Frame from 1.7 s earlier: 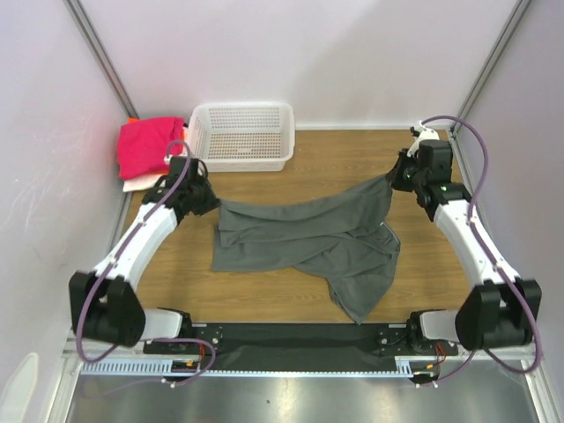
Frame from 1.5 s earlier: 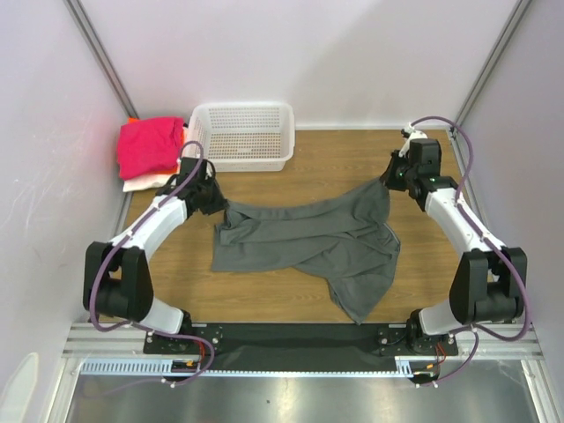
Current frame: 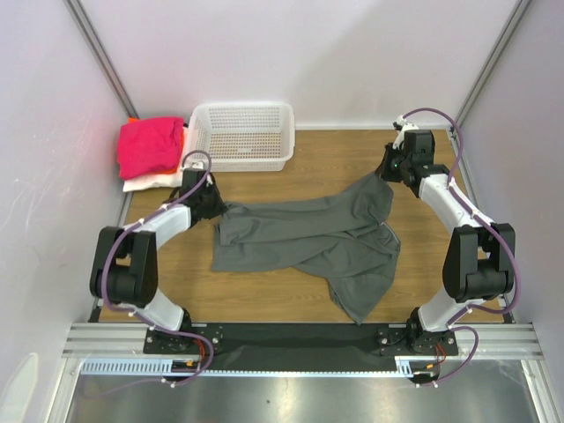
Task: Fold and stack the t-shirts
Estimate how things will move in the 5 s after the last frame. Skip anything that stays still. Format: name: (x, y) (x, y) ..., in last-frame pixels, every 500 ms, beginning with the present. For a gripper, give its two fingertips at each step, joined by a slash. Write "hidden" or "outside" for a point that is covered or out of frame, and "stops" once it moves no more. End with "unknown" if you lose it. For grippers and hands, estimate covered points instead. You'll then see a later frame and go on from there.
dark grey t-shirt: (322, 240) (323, 240) (324, 240) (324, 240) (324, 240) (324, 240) (324, 240) (324, 240) (324, 240) (322, 232) (316, 209)
robot's left gripper: (227, 209)/(227, 209) (231, 237)/(247, 232) (226, 233)/(246, 225) (228, 235)/(246, 226) (230, 240)/(248, 230) (235, 239)/(250, 231) (237, 244)/(251, 236) (241, 240)/(251, 234) (241, 241)/(248, 236) (242, 239)/(242, 239) (209, 192)/(209, 192)
robot's right gripper: (378, 172)/(378, 172) (380, 172)/(380, 172) (379, 173)/(379, 173) (380, 174)/(380, 174) (381, 174)/(381, 174) (381, 173)/(381, 173) (381, 174)/(381, 174) (381, 175)/(381, 175) (381, 176)/(381, 176) (381, 176)/(381, 176) (392, 156)/(392, 156)

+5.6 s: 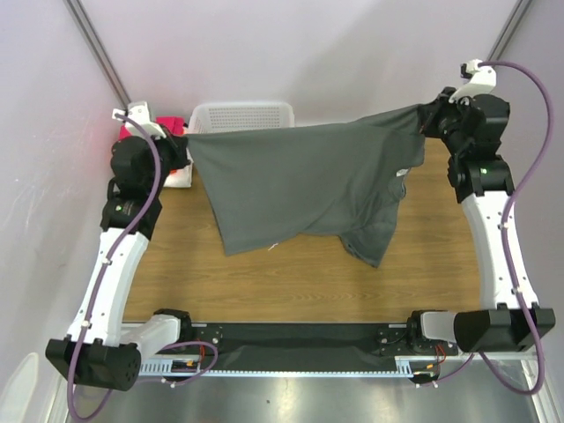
dark grey t-shirt: (308, 180) (314, 167) (318, 186) (309, 231) (307, 248) (308, 238) (308, 228) (310, 228) (311, 231) (311, 236) (311, 238)
robot's left gripper: (185, 138)/(185, 138) (165, 134)/(165, 134) (139, 150)/(139, 150) (138, 174)/(138, 174) (193, 186)/(193, 186) (204, 177)/(204, 177) (210, 167)/(210, 167) (213, 173)/(213, 173) (211, 181)/(211, 181) (210, 184)/(210, 184) (209, 193)/(209, 193)
robot's right gripper: (422, 107)/(422, 107) (450, 99)/(450, 99) (484, 120)/(484, 120) (488, 154)/(488, 154) (411, 184)/(411, 184) (393, 169)/(393, 169) (385, 148)/(385, 148) (390, 156)/(390, 156) (394, 168)/(394, 168) (395, 187)/(395, 187) (396, 197)/(396, 197)

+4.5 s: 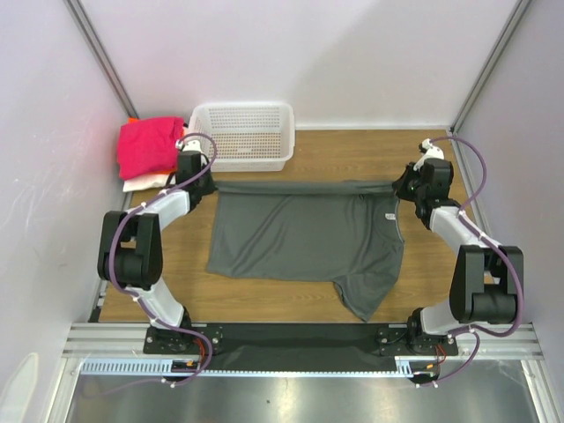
dark grey t-shirt: (311, 236) (311, 239) (309, 230) (307, 224) (306, 221) (305, 194) (306, 181) (307, 200) (305, 229) (307, 244) (307, 248)
robot's left gripper: (210, 184)/(210, 184) (209, 192)/(209, 192) (206, 175)/(206, 175) (202, 154)/(202, 154) (204, 154)/(204, 154) (177, 130)/(177, 130) (155, 144)/(155, 144) (116, 152)/(116, 152) (126, 163)/(126, 163) (183, 193)/(183, 193) (194, 188)/(194, 188)
robot's right gripper: (395, 184)/(395, 184) (396, 196)/(396, 196) (400, 174)/(400, 174) (398, 161)/(398, 161) (395, 162)/(395, 162) (420, 131)/(420, 131) (445, 129)/(445, 129) (488, 136)/(488, 136) (483, 154)/(483, 154) (421, 188)/(421, 188) (405, 181)/(405, 181)

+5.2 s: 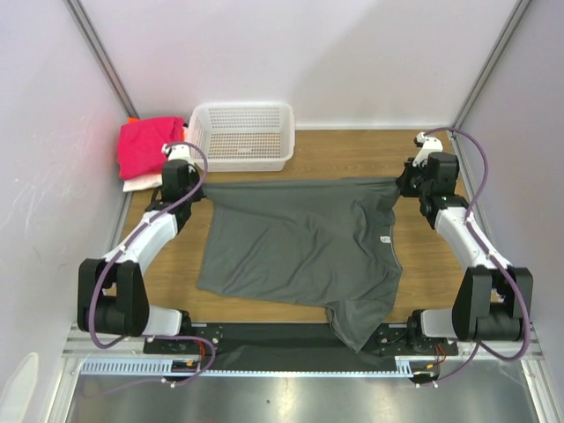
dark grey t-shirt: (306, 247) (306, 243) (307, 247) (308, 256) (310, 263) stops
robot's left gripper: (196, 186)/(196, 186) (201, 182)/(201, 182) (204, 181)/(204, 181) (210, 202)/(210, 202) (211, 215)/(211, 215) (209, 224)/(209, 224) (209, 225)/(210, 226) (196, 196)/(220, 204) (230, 208)/(238, 207) (220, 219)/(231, 216) (218, 217)/(229, 215)
robot's right gripper: (399, 181)/(399, 181) (396, 170)/(396, 170) (399, 179)/(399, 179) (401, 206)/(401, 206) (396, 220)/(396, 220) (402, 235)/(402, 235) (402, 238)/(403, 239) (389, 215)/(416, 227) (380, 225)/(398, 234) (376, 217)/(392, 225) (376, 215)/(391, 222)

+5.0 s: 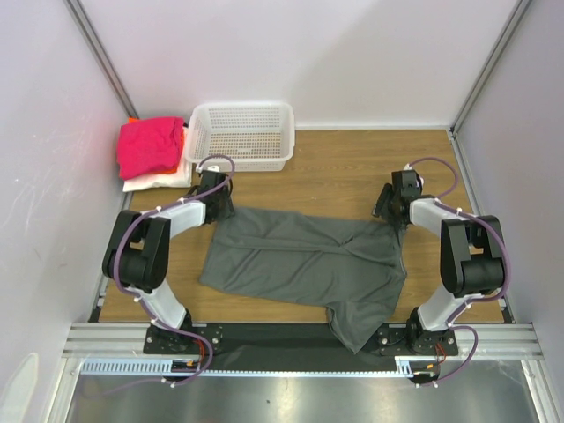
dark grey t-shirt: (310, 266) (310, 261) (309, 256) (309, 256) (309, 256) (314, 242) (317, 234) stops
robot's left gripper: (218, 216)/(230, 213) (221, 210)/(221, 210) (218, 208)/(218, 208) (207, 199)/(225, 194) (231, 202)/(232, 201) (238, 207)/(238, 207) (234, 200)/(237, 199) (226, 205)/(243, 201) (214, 228)/(228, 221) (218, 223)/(219, 222) (215, 216)/(215, 216)
robot's right gripper: (376, 214)/(392, 221) (381, 211)/(390, 216) (378, 196)/(383, 198) (374, 171)/(389, 177) (381, 217)/(389, 221) (381, 200)/(388, 204) (376, 189)/(387, 193) (360, 177)/(377, 182) (356, 189)/(372, 193) stops

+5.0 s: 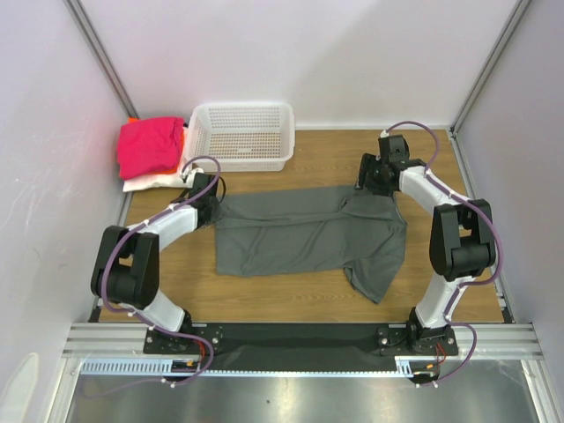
robot's left gripper: (215, 217)/(215, 217) (213, 221)/(213, 221) (205, 226)/(218, 220) (220, 198)/(244, 193) (242, 202)/(267, 201) (243, 207)/(266, 201) stops
robot's right gripper: (356, 188)/(373, 192) (353, 192)/(370, 195) (344, 189)/(363, 190) (343, 198)/(363, 198) (346, 203)/(368, 201) (348, 206)/(370, 204) (353, 210)/(375, 208) (371, 231)/(395, 234) (369, 208)/(396, 220) (362, 201)/(388, 209) (365, 221)/(386, 225)

